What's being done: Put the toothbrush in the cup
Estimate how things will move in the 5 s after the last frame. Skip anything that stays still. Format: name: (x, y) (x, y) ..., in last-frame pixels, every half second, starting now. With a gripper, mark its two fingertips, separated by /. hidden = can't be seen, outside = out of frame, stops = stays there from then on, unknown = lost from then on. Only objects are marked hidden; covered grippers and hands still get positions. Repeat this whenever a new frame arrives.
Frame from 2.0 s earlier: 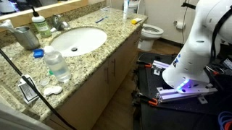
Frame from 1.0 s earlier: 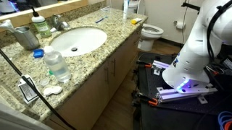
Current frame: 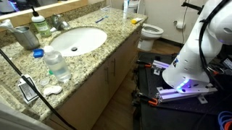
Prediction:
blue toothbrush: (101, 19) (101, 19) (101, 19) (101, 19) (101, 19) (101, 19) (101, 19) (101, 19) (101, 20) (98, 20) (86, 5)
black robot gripper: outside outside (96, 1)/(106, 4) (97, 3)/(106, 6) (98, 5)/(107, 8) (101, 11)/(110, 14) (100, 16)/(108, 18) (101, 17)/(108, 19) (102, 18)/(106, 19) (101, 18)/(102, 19) (90, 2)/(91, 3)

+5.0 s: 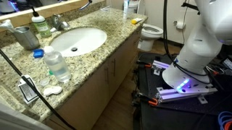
blue toothbrush: (86, 5) (76, 1) hidden hidden hidden hidden hidden hidden hidden hidden hidden

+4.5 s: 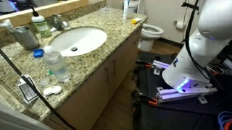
blue toothbrush: hidden hidden hidden hidden hidden hidden hidden hidden (11, 8) (8, 12) (9, 14)

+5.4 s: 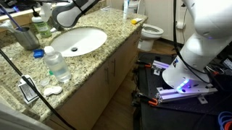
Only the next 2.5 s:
blue toothbrush: (11, 18) (11, 18) (12, 18) (14, 20) (15, 22) (16, 23)
black robot gripper: (2, 8)/(4, 6) (2, 8)/(4, 6) (3, 9)/(5, 7) (4, 10)/(7, 7) (2, 12)/(10, 6) (1, 14)/(12, 5)

